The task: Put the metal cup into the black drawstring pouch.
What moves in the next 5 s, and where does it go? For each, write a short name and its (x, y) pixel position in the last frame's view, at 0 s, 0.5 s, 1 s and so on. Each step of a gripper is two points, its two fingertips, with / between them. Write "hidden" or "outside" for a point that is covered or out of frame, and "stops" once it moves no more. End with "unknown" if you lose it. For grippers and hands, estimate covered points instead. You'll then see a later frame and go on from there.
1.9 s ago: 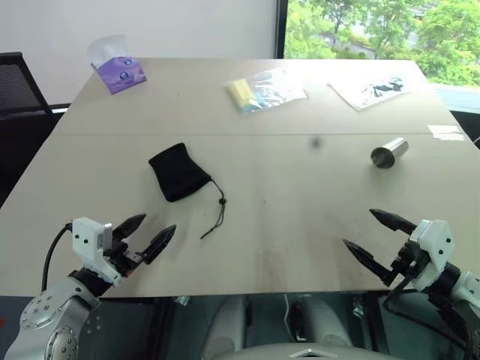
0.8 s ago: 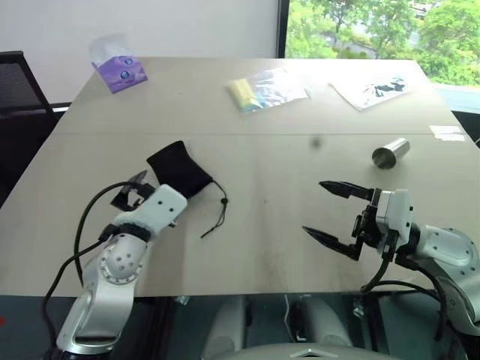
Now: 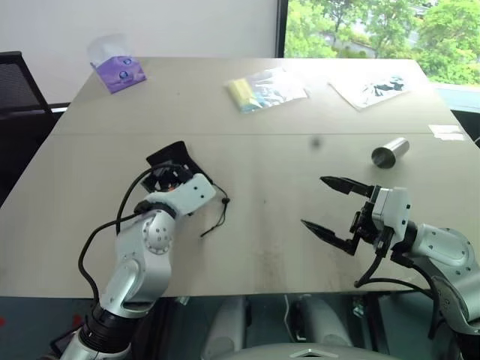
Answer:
black drawstring pouch: (178, 170) (179, 172) (179, 171) (179, 170) (179, 167) (179, 162) (206, 171) (229, 179) (236, 178) (237, 177) (238, 171)
metal cup: (390, 153) (390, 153) (390, 153) (390, 153) (390, 153) (390, 153) (390, 153) (390, 153) (390, 153) (392, 149) (305, 171)
left gripper: (176, 164)/(193, 178) (184, 168)/(192, 175) (182, 166)/(188, 171) (182, 167)/(187, 172) (182, 163)/(187, 167) (182, 157)/(187, 161) (211, 171)/(214, 175) (236, 187)/(239, 191) (244, 182)/(247, 186) (247, 179)/(249, 183) (251, 170)/(253, 174)
right gripper: (319, 178)/(301, 220) (321, 182)/(301, 223) (321, 183)/(302, 224) (320, 183)/(301, 224) (319, 183)/(300, 224) (321, 180)/(301, 219) (325, 176)/(303, 213) (354, 157)/(326, 186) (397, 143)/(366, 157) (401, 142)/(381, 151) (314, 163)/(303, 175)

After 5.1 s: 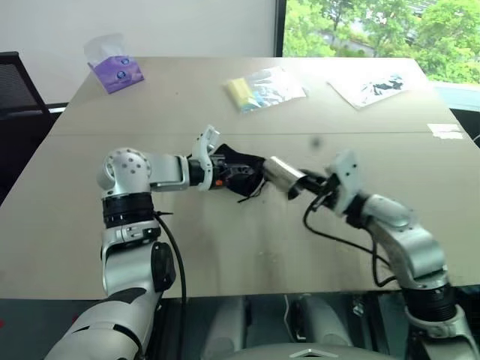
black drawstring pouch: (239, 169) (239, 162) (237, 156) (228, 145) (222, 147) (209, 167) (203, 170) (204, 175) (213, 173) (237, 176) (239, 177)
metal cup: (283, 176) (263, 191) (254, 172) hidden hidden hidden hidden hidden hidden hidden hidden
left gripper: (252, 168)/(254, 172) (254, 170)/(257, 174) (255, 174)/(257, 178) (253, 154)/(255, 159) (246, 149)/(248, 153) (221, 146)/(224, 149) (209, 148)/(211, 151) (203, 159)/(206, 162) (212, 153)/(218, 157) (247, 143)/(257, 152) (289, 128)/(298, 143)
right gripper: (293, 168)/(283, 181) (270, 183)/(263, 193) (262, 165)/(256, 175) (244, 146)/(238, 157) (244, 142)/(236, 155) (261, 149)/(242, 171) (252, 148)/(240, 171) (241, 154)/(236, 160) (273, 129)/(270, 133) (289, 104)/(285, 109) (277, 96)/(275, 102)

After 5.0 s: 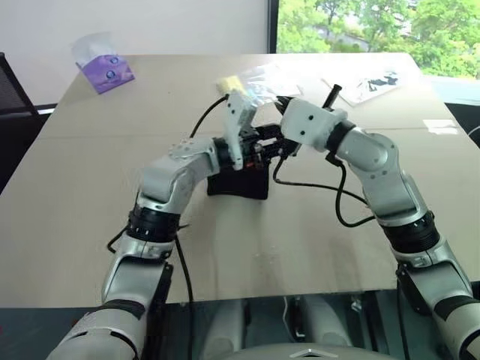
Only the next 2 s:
black drawstring pouch: (239, 177) (240, 175) (235, 175) (231, 168) (227, 161)
left gripper: (289, 128)/(298, 143) (286, 141)/(290, 147) (265, 157)/(269, 162) (209, 177)/(227, 185) (154, 196)/(185, 208)
right gripper: (277, 96)/(275, 102) (298, 87)/(295, 94) (356, 115)/(353, 120) (374, 154)/(357, 169) (391, 194)/(361, 219)

